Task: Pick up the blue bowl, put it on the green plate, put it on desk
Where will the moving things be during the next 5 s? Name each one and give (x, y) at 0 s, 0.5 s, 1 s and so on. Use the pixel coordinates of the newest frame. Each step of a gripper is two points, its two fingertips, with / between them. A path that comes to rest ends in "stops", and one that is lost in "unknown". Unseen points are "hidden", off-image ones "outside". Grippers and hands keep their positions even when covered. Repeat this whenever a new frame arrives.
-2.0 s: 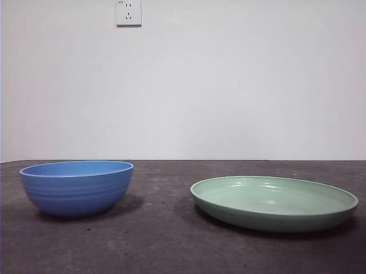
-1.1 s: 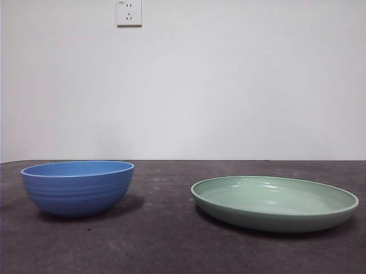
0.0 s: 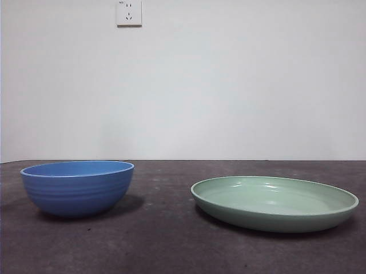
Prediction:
blue bowl: (77, 188) (77, 188) (77, 188) (77, 188) (77, 188) (77, 188) (77, 188) (77, 188) (81, 172) (129, 124) (203, 115)
left gripper: outside outside outside (0, 71)/(49, 45) (8, 148)/(65, 119) (13, 185)/(70, 162) (19, 190)/(58, 177) (31, 181)/(40, 180) (35, 166)/(43, 165) (85, 121)/(91, 120) (155, 115)/(162, 114)

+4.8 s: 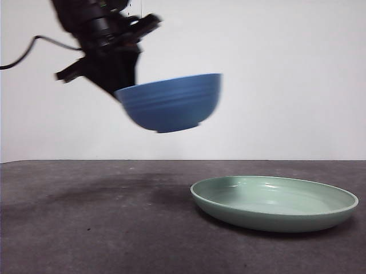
blue bowl: (169, 103) (244, 131) (273, 157) (272, 174) (271, 186) stops
left gripper: (124, 104)/(130, 103) (192, 128)/(199, 127) (222, 145)/(231, 144) (212, 143)/(246, 138) (205, 142)/(258, 134) outside outside outside outside outside outside
right gripper: outside outside outside outside outside outside outside outside outside (361, 128)/(365, 134) (346, 156)/(365, 162)

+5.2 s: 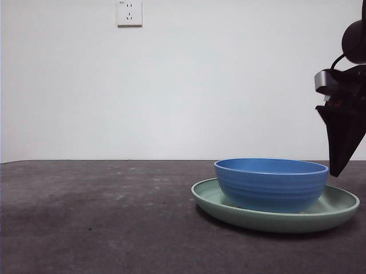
blue bowl: (271, 186) (271, 186) (269, 186) (260, 179) (204, 167) (151, 180) (149, 190) stops
green plate: (274, 204) (274, 204) (274, 204) (266, 198) (210, 188) (154, 202) (151, 210) stops
right gripper: (335, 177)/(365, 183) (322, 180)/(348, 188) (320, 196)/(339, 198) (315, 190)/(324, 187) (263, 173)/(273, 170) (213, 187)/(230, 188) (208, 195)/(232, 201) outside outside outside outside

